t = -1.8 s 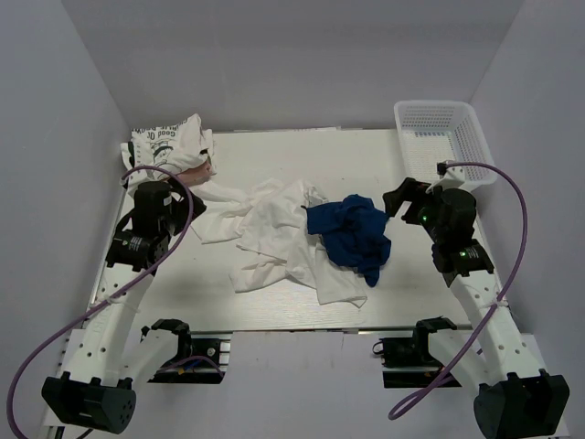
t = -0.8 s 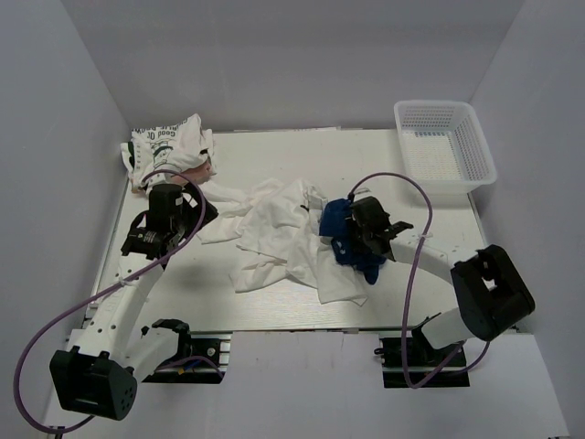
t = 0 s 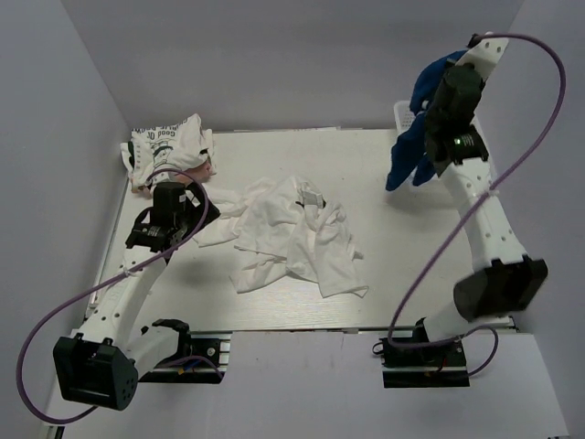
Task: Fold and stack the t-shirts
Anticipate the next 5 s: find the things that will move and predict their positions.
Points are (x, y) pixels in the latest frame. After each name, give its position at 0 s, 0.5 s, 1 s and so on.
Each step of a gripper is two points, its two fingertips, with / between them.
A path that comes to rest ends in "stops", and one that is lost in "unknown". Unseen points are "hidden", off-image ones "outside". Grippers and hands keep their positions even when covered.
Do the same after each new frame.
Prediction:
blue t-shirt: (424, 119) (429, 132) (432, 143) (432, 149) stops
white t-shirt with dark collar: (303, 233) (303, 233) (303, 233) (303, 233) (303, 230) (330, 156) (439, 99) (440, 129) (437, 138) stops
robot's left gripper: (191, 227)/(216, 210) (184, 229)/(210, 211) (185, 229)/(210, 211) (187, 237)/(212, 219) (189, 237)/(213, 220) (190, 239)/(215, 221) (188, 236)/(213, 219) (183, 238)/(208, 220) (188, 251)/(212, 234) (203, 239)/(211, 234) (203, 219)/(203, 219)
robot's right gripper: (464, 75)/(464, 75) (490, 61)/(491, 61) (433, 127)/(460, 136) (325, 189)/(351, 181) (322, 222)/(322, 222) (377, 89)/(379, 89) (467, 14)/(469, 14) (439, 131)/(465, 137) (380, 120)/(411, 117) (331, 220)/(356, 213) (334, 220)/(335, 220)

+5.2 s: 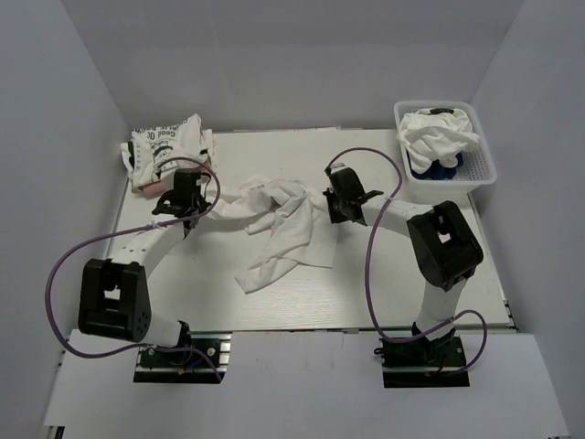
white t-shirt with red print: (279, 226) (272, 177) (273, 155) (291, 205) (291, 251) (294, 230) (295, 229) (297, 230) (300, 236) (301, 229) (300, 230)
robot's left gripper: (196, 204)/(196, 204) (152, 137)/(152, 137) (79, 114)/(79, 114) (103, 81)/(103, 81) (212, 174)/(236, 164) (221, 175)/(246, 166) (241, 191)/(266, 185) (224, 185)/(249, 179) (211, 269)/(236, 255) (240, 246)/(266, 236) (256, 200)/(281, 195)
robot's right gripper: (334, 215)/(334, 215) (378, 133)/(378, 133) (481, 92)/(481, 92) (491, 68)/(491, 68) (357, 166)/(383, 162) (340, 160)/(364, 156) (331, 228)/(355, 224) (334, 263)/(360, 261) (359, 232)/(385, 235) (349, 182)/(375, 182) (359, 249)/(385, 254)

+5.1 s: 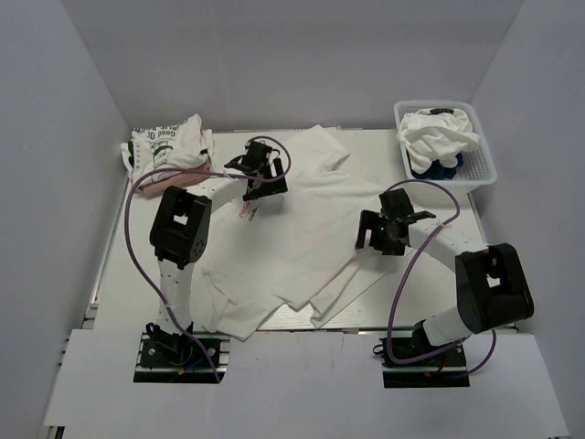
white t-shirt with red print: (300, 230) (291, 225) (289, 222) (291, 221) (296, 216) (303, 203) (303, 203) (303, 203) (303, 204) (299, 211) (299, 211)
robot's left gripper: (257, 197)/(281, 191) (220, 194)/(243, 182) (220, 197)/(244, 188) (217, 215)/(242, 205) (222, 224)/(246, 214) (233, 204)/(256, 195) (230, 260)/(256, 249) (248, 290)/(250, 289) (232, 296)/(232, 296) (218, 296)/(218, 296) (207, 320)/(230, 302)
robot's right gripper: (357, 247)/(382, 252) (361, 229)/(385, 237) (364, 193)/(389, 197) (348, 245)/(374, 245) (365, 235)/(391, 242) (376, 220)/(402, 226) (374, 225)/(401, 230) (376, 241)/(403, 247) (377, 249)/(404, 255) (383, 247)/(411, 255) (388, 262)/(415, 273)

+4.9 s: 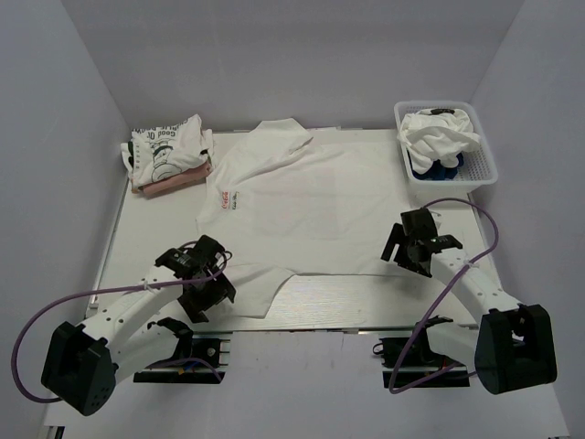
white t-shirt with red print: (299, 211) (299, 211) (299, 211) (302, 209) (305, 193) (304, 184) (304, 184) (304, 186) (302, 214) (302, 224) (302, 224)
robot's left gripper: (208, 319)/(231, 302) (226, 308)/(226, 308) (238, 291)/(238, 291) (252, 257)/(252, 257) (243, 206)/(243, 206) (235, 174)/(235, 174) (225, 187)/(246, 171) (218, 222)/(239, 206) (211, 270)/(233, 252) (234, 252)/(258, 240) (251, 248)/(251, 248)
robot's right gripper: (388, 258)/(416, 269) (388, 271)/(415, 284) (399, 265)/(403, 268) (400, 266)/(400, 266) (399, 230)/(399, 230) (401, 210)/(401, 210) (384, 199)/(410, 207) (369, 214)/(394, 221) (373, 253)/(398, 264) (380, 242)/(405, 253) (386, 244)/(412, 255)

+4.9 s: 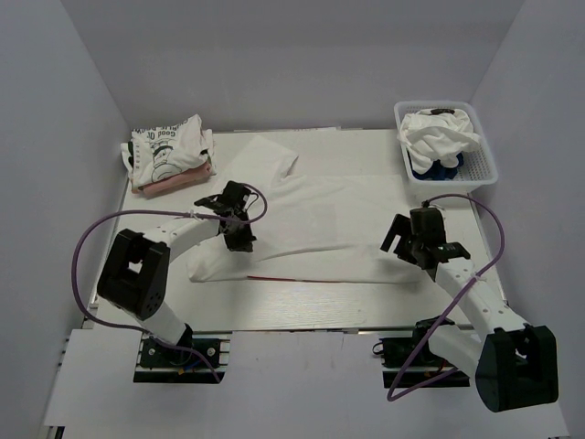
robot's left gripper: (251, 249)/(251, 249) (256, 229)/(256, 229) (269, 208)/(269, 208) (267, 195)/(286, 193) (253, 135)/(279, 130) (247, 134)/(270, 130) (251, 139)/(271, 137) (262, 144)/(263, 144) (247, 153)/(247, 153) (241, 141)/(241, 141) (241, 152)/(241, 152)
robot's right gripper: (385, 244)/(411, 256) (389, 242)/(416, 254) (389, 244)/(416, 256) (388, 247)/(415, 257) (384, 211)/(411, 221) (384, 195)/(412, 202) (379, 199)/(407, 205) (378, 204)/(406, 210) (372, 192)/(399, 197) (366, 171)/(390, 178) (365, 173)/(387, 182)

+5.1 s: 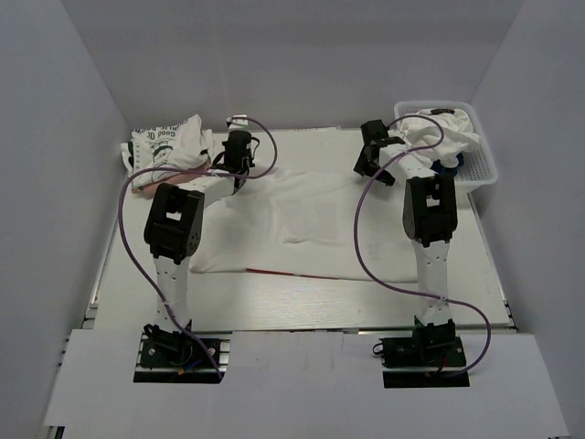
white t-shirt with red print: (303, 225) (303, 225) (304, 227) (304, 229) (306, 236) (308, 241) (308, 243) (308, 244) (309, 240) (311, 220) (309, 214)
robot's left gripper: (240, 155)/(240, 155) (237, 160)/(237, 160) (236, 168)/(236, 168) (232, 171)/(232, 171) (228, 197)/(228, 197) (225, 234)/(236, 231) (219, 227)/(246, 218) (237, 228)/(262, 221) (240, 219)/(265, 211) (282, 153)/(302, 147) (299, 144)/(314, 137)
robot's right gripper: (366, 175)/(387, 184) (366, 167)/(386, 178) (370, 169)/(381, 175) (380, 186)/(380, 186) (390, 194)/(390, 194) (395, 228)/(399, 231) (393, 214)/(418, 228) (374, 223)/(399, 233) (376, 233)/(400, 245) (324, 294)/(345, 290) (309, 320)/(325, 303)

